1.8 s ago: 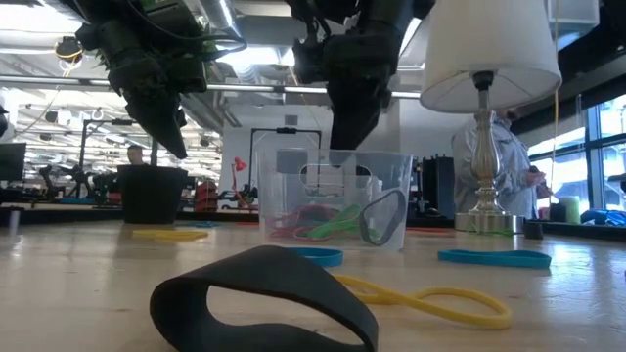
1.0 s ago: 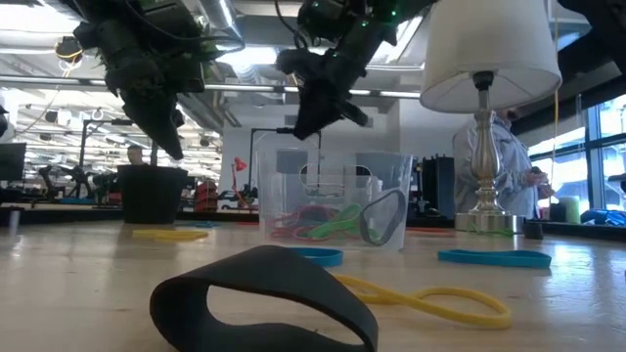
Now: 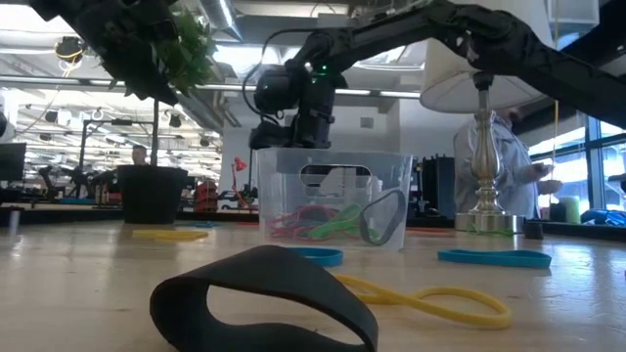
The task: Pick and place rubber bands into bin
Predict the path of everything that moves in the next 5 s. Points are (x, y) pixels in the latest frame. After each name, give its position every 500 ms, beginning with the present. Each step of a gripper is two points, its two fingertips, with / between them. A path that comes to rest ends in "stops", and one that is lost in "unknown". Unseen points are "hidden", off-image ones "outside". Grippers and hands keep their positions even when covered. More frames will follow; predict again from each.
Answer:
thin green rubber band: hidden hidden hidden hidden (309, 167) (317, 194) (319, 207) (320, 220) stops
thin teal rubber band: (199, 225) (199, 225) (199, 225) (199, 225) (199, 225) (199, 225) (199, 225) (199, 225) (199, 225) (199, 225) (213, 212)
robot's left gripper: (175, 103)/(175, 103) (174, 103)/(174, 103) (174, 104)/(174, 103) (175, 103)/(175, 103) (175, 103)/(175, 103) (175, 103)/(175, 103) (180, 104)/(180, 104) (198, 131)/(198, 131) (230, 177)/(230, 177) (204, 225)/(209, 228) (203, 233)/(204, 233)
robot's right gripper: (294, 199)/(304, 201) (282, 214)/(305, 219) (294, 228)/(297, 228) (292, 172)/(292, 173) (294, 126)/(294, 126) (312, 164)/(317, 165) (318, 137)/(329, 141) (398, 101)/(403, 105) (492, 119)/(497, 124) (493, 122)/(498, 128) (491, 125)/(496, 130)

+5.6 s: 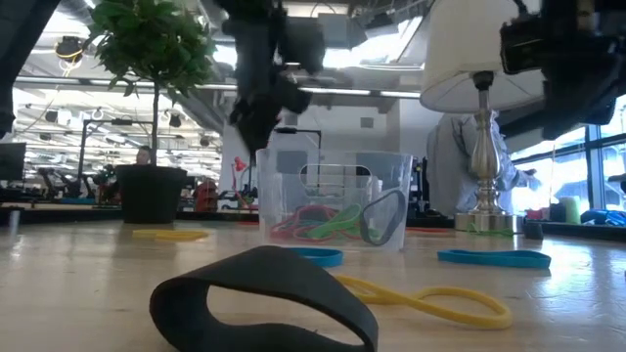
thin teal rubber band: (250, 178) (316, 142) (366, 131) (341, 175) (316, 187) (324, 194) (327, 203) (322, 213) stops
robot's left gripper: (259, 168)/(259, 168) (335, 70)/(335, 70) (373, 104)/(373, 104) (346, 161)/(347, 161) (301, 171)/(301, 171) (362, 161)/(362, 161) (344, 167)/(353, 165) (342, 116)/(348, 113) (277, 107)/(277, 107) (157, 46)/(157, 46) (133, 56)/(133, 55)
robot's right gripper: (547, 136)/(547, 137) (590, 164)/(590, 164) (617, 158)/(617, 159) outside outside outside outside (621, 141)/(621, 142) outside outside outside

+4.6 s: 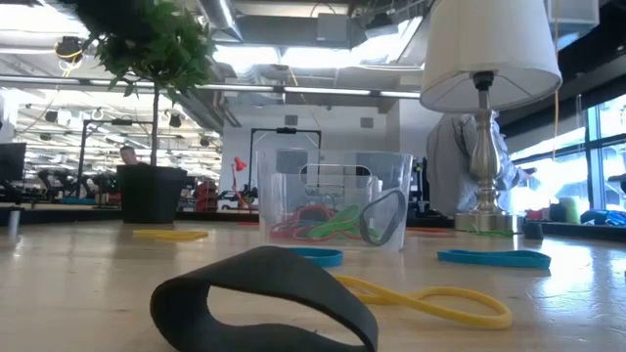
yellow rubber band: hidden hidden hidden (514, 51) (332, 113) (333, 183) (309, 211) stops
robot's left gripper: (148, 42)/(147, 42) (134, 58)/(134, 58) (142, 60)/(142, 60) (152, 56)/(152, 56) (153, 55)/(153, 55) (153, 55)/(153, 55) (153, 55)/(153, 55) (152, 55)/(152, 55) (153, 58)/(153, 58) (171, 47)/(171, 47) (214, 106)/(214, 106)
robot's right gripper: outside outside outside (498, 25)/(498, 25) (325, 84)/(325, 84) (330, 160)/(332, 160) (330, 161)/(338, 163) (389, 105)/(394, 111) (556, 126)/(556, 133) outside outside

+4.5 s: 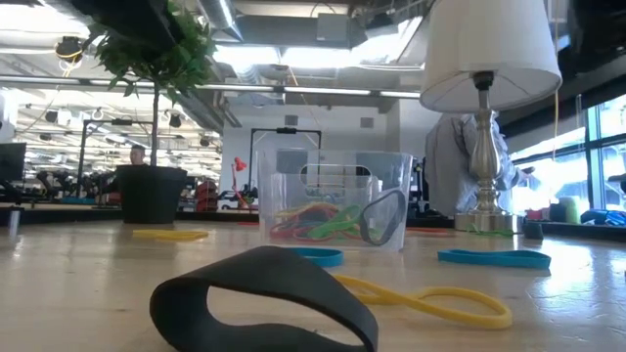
wide blue rubber band: (304, 256) (304, 256) (304, 256) (304, 256) (304, 256) (281, 188) (297, 107) (327, 168) (336, 200) (339, 211) (339, 211)
robot's left gripper: (171, 47)/(171, 47) (214, 106)/(214, 106) (279, 111)/(279, 111) (270, 201)/(273, 199) (257, 266)/(276, 266) (229, 257)/(229, 257) (302, 80)/(302, 79) (330, 153)/(331, 153) (329, 164)/(339, 161) (321, 131)/(325, 129) (254, 65)/(254, 65)
robot's right gripper: outside outside outside outside outside outside outside outside outside outside (577, 135)/(576, 136)

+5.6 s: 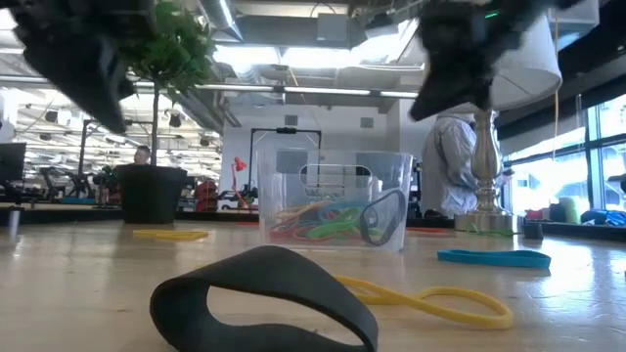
thin yellow rubber band: hidden hidden hidden hidden (385, 184) (355, 138) (335, 142) (329, 199) (323, 215) stops
robot's left gripper: (122, 133)/(122, 133) (102, 117)/(102, 117) (78, 118)/(78, 118) (80, 115)/(79, 115) (90, 113)/(90, 113) (94, 113)/(94, 113) (101, 113)/(101, 113) stops
robot's right gripper: (409, 117)/(411, 119) (369, 180)/(386, 184) (379, 233)/(403, 235) (391, 223)/(392, 223) (368, 142)/(368, 142) (333, 61)/(333, 61) (334, 106)/(334, 106) (330, 164)/(334, 165) (337, 156)/(355, 159) (421, 136)/(431, 133) (483, 162)/(485, 162)

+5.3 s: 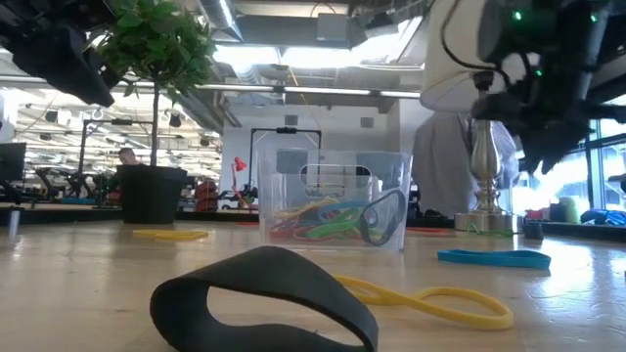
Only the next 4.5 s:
small black rubber band: (533, 231) (529, 227) (519, 219) (397, 127) (349, 170) (338, 203) stops
robot's left gripper: (109, 104)/(109, 104) (119, 101)/(119, 101) (120, 101)/(120, 101) (119, 101)/(119, 101) (118, 102)/(118, 101) (113, 100)/(112, 99) (120, 63)/(119, 63) (160, 132)/(154, 123) (134, 133)/(125, 123) (35, 118)/(33, 108)
robot's right gripper: (530, 175)/(542, 175) (536, 228)/(569, 231) (516, 222)/(518, 222) (387, 113)/(388, 113) (359, 177)/(362, 177) (357, 167)/(371, 172) (424, 97)/(432, 105) (540, 69)/(542, 74) outside outside

